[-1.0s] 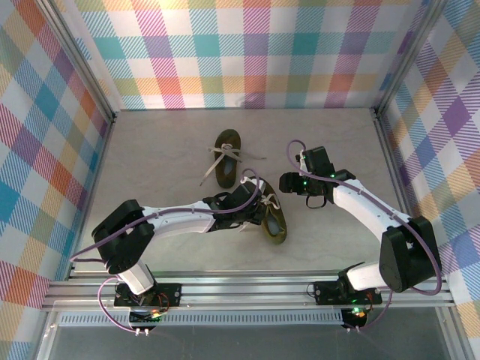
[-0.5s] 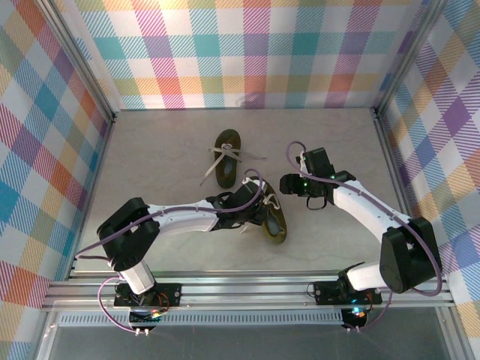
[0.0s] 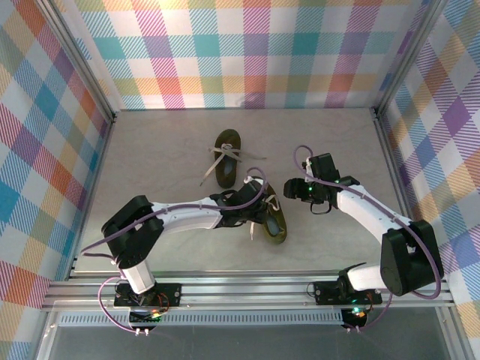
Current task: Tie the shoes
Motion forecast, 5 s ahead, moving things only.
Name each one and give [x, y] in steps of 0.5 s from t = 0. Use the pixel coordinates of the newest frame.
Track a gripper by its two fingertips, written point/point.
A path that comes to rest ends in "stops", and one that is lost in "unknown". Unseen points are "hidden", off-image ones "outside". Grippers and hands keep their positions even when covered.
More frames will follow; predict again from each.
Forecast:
robot's left gripper: [261, 208]/[261, 208] [255, 217]/[255, 217] [249, 220]/[250, 220] [242, 225]/[243, 225] [237, 226]/[238, 226] [233, 222]/[243, 225] [229, 212]/[241, 215] [231, 210]/[243, 212] [231, 209]/[243, 212] [241, 211]/[255, 215] [248, 204]/[260, 208]
robot's right gripper: [286, 191]/[301, 194] [284, 193]/[298, 196] [284, 194]/[297, 197] [284, 195]/[294, 197] [275, 205]/[282, 206] [272, 206]/[278, 208] [269, 205]/[274, 206] [264, 205]/[274, 208] [264, 204]/[269, 205] [271, 205]/[271, 205] [271, 206]/[272, 206]

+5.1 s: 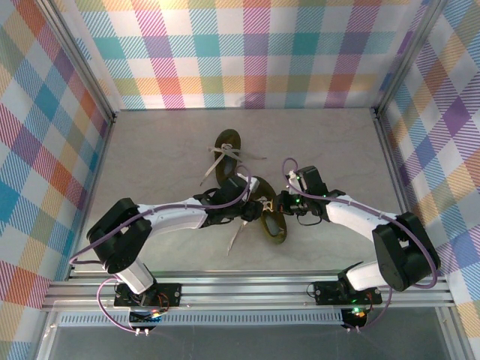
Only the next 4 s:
olive green shoe with cream laces: [266, 210] [266, 210] [266, 210] [266, 210] [265, 207] [265, 186] [266, 157] stops
robot's left gripper: [250, 204]/[260, 207] [251, 201]/[251, 202] [247, 200]/[247, 200] [243, 201]/[250, 202] [211, 183]/[228, 183] [189, 185]/[208, 181] [178, 185]/[202, 178] [146, 185]/[174, 175] [134, 192]/[161, 186]
robot's right gripper: [272, 206]/[272, 206] [278, 204]/[278, 204] [281, 202]/[281, 202] [280, 203]/[288, 202] [278, 227]/[292, 224] [286, 199]/[286, 199] [277, 171]/[278, 171] [291, 161]/[316, 167] [319, 175]/[346, 175]

